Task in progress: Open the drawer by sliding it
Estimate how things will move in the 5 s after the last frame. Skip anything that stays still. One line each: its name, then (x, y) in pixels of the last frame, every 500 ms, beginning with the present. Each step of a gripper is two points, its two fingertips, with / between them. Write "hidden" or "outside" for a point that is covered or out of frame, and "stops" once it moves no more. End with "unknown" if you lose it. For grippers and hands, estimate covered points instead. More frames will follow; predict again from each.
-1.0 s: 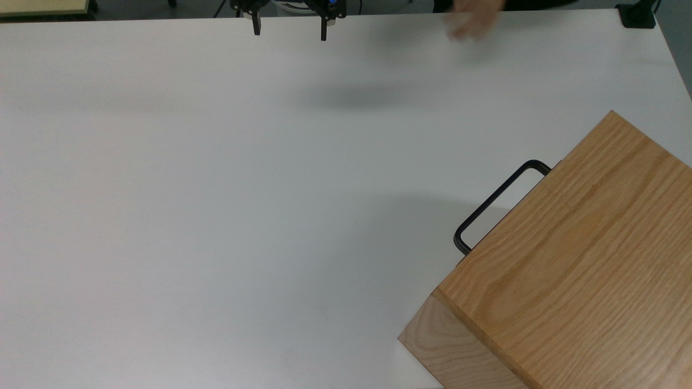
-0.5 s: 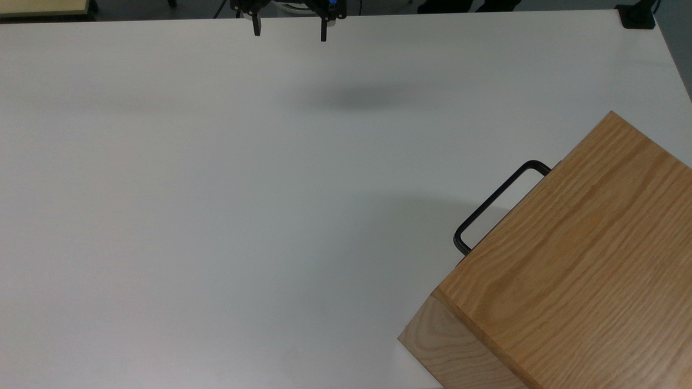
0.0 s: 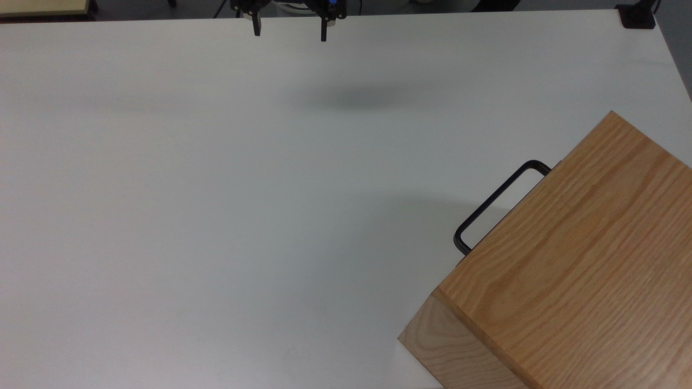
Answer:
wooden drawer with black handle: (582, 279) (582, 279) (582, 279) (582, 279) (582, 279) (582, 279) (582, 280) (580, 280) (558, 261) (518, 229) (504, 217)
gripper: (262, 33)/(322, 38) (262, 35)/(321, 40) (287, 45)/(345, 48) (336, 98)/(390, 99) (443, 172)/(495, 171) (484, 197)/(527, 197) (491, 207)/(510, 208) (492, 209)/(503, 210) (470, 192)/(480, 193) (409, 145)/(419, 147) (355, 109)/(356, 110)

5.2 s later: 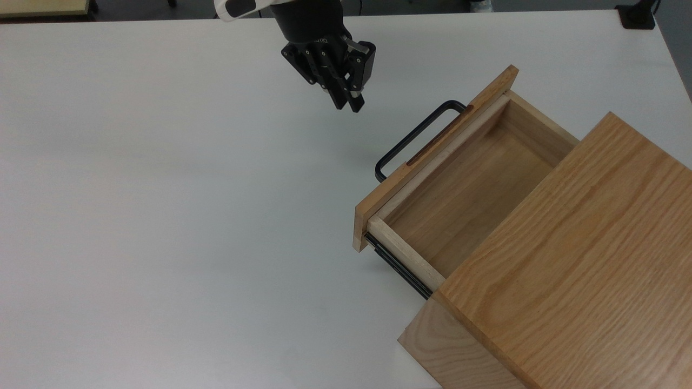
wooden drawer with black handle: (504, 217) (504, 217) (505, 218) (506, 219) (506, 219) (503, 217) (491, 208) (464, 187) (445, 171) stops
gripper: (345, 105)/(358, 107) (339, 100)/(382, 105) (357, 133)/(399, 138) (353, 137)/(395, 141) (363, 148)/(405, 152) (388, 155)/(404, 156) (388, 156)/(398, 157) (352, 125)/(362, 126) (319, 114)/(333, 116) (273, 60)/(324, 67) (252, 5)/(308, 25)

